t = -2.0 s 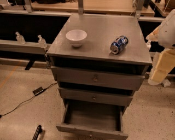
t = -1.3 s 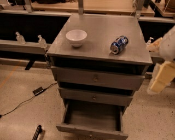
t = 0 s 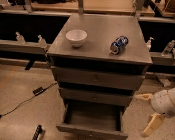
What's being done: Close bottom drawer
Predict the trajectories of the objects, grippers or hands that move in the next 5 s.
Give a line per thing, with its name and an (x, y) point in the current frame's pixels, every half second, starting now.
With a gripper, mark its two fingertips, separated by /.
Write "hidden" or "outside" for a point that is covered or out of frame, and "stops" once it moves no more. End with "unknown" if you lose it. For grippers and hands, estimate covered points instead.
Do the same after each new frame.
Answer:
robot gripper with yellow fingers: (135, 97)/(142, 136) (121, 103)/(128, 138) (110, 115)/(118, 139) (107, 126)/(114, 139) (104, 135)/(111, 139) (103, 139)/(108, 139) (102, 139)/(107, 139) (95, 135)/(101, 139) (92, 135)/(97, 139) (92, 138)/(95, 139) (93, 139)/(93, 139)

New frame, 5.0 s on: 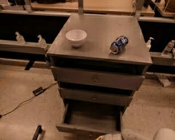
gray wooden drawer: (92, 120) (92, 120) (92, 120) (92, 120) (93, 119) (93, 118) (93, 117) (93, 115) (93, 115) (94, 113) (94, 112)
robot gripper with yellow fingers: (93, 139)/(93, 139) (94, 139)/(93, 139) (95, 139)/(95, 139) (96, 139)/(96, 139) (97, 136)/(97, 136) (99, 132)/(99, 134) (99, 132)/(99, 134) (98, 127)/(98, 128) (97, 126)/(97, 127) (97, 122)/(97, 123) (97, 119)/(97, 120)

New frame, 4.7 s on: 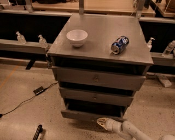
gray wooden drawer: (94, 112) (94, 111) (94, 110) (94, 109) (94, 109) (94, 109) (94, 108) stops
robot gripper with yellow fingers: (97, 120)/(97, 122) (96, 118)/(96, 120) (96, 115)/(96, 117) (96, 113)/(96, 114) (95, 112)/(95, 113) (95, 111)/(95, 113) (95, 110)/(95, 112) (95, 115)/(95, 116) (95, 116)/(95, 117) (95, 114)/(95, 115) (96, 110)/(96, 111)

